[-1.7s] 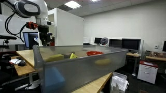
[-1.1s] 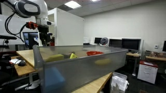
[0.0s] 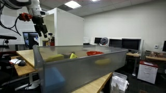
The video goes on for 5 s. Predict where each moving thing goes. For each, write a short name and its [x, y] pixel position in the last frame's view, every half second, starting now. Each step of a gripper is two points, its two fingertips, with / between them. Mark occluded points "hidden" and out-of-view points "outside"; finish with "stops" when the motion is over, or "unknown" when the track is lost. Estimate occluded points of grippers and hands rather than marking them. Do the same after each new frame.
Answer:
gripper: [46, 38]/[41, 37] [45, 36]/[42, 35] [47, 34]/[46, 34] [48, 34]/[47, 34] [49, 35]/[45, 34] [49, 34]/[44, 33] [51, 34]/[45, 33] [53, 34]/[47, 34] [53, 35]/[49, 35] [53, 35]/[51, 35] [53, 35]/[51, 35]

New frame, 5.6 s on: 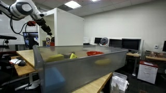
gripper: [51, 35]/[50, 35] [52, 34]/[49, 34] [52, 32]/[49, 32] [54, 31]/[49, 31] [56, 31]/[49, 33] [58, 33]/[51, 36] [59, 34]/[53, 37] [60, 35]/[54, 39] [60, 37]/[54, 40] [59, 38]/[56, 40] [60, 38]/[56, 40]

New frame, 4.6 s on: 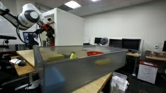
brown honey bear bottle: [53, 42] [52, 41] [52, 38] [48, 37] [44, 36] [43, 35] [44, 33] [42, 34] [40, 37] [39, 40] [38, 43]
gripper: [60, 38]/[56, 40] [59, 38]/[56, 40] [58, 37]/[55, 38] [56, 35]/[53, 36] [49, 36]/[46, 36] [49, 35]/[46, 34] [50, 33]/[47, 32] [48, 35]/[45, 34] [46, 37]/[43, 36] [44, 42]/[41, 41] [44, 47]/[40, 47]

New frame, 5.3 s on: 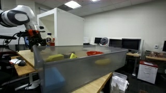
brown honey bear bottle: [37, 45] [37, 48] [37, 51] [37, 52] [36, 54] [35, 56] [35, 56] [35, 56] [34, 56] [33, 56] [32, 55]
gripper: [44, 50]/[39, 50] [44, 53]/[39, 54] [42, 54]/[36, 55] [45, 52]/[33, 53] [44, 51]/[32, 53] [42, 50]/[29, 52] [42, 50]/[29, 52] [43, 51]/[31, 53] [45, 51]/[33, 53] [43, 52]/[34, 54] [42, 53]/[35, 54]

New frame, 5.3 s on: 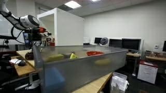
brown honey bear bottle: [32, 55] [33, 53] [38, 47] [47, 43] [48, 42] [45, 44] [43, 46] stops
gripper: [41, 52]/[34, 53] [41, 47]/[35, 48] [44, 44]/[39, 44] [48, 43]/[44, 43] [50, 42]/[45, 42] [47, 43]/[43, 42] [47, 40]/[40, 40] [47, 38]/[39, 38] [45, 41]/[36, 40] [44, 42]/[37, 41] [44, 41]/[36, 41]

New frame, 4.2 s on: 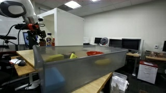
brown honey bear bottle: [42, 46] [42, 46] [42, 46] [42, 46] [43, 44] [43, 43] [43, 41] [45, 41] [46, 41] stops
gripper: [44, 41]/[37, 41] [44, 41]/[37, 41] [44, 41]/[37, 41] [44, 41]/[40, 41] [45, 41]/[41, 41] [45, 39]/[42, 39] [46, 37]/[43, 36] [47, 36]/[44, 36] [47, 36]/[45, 36] stops

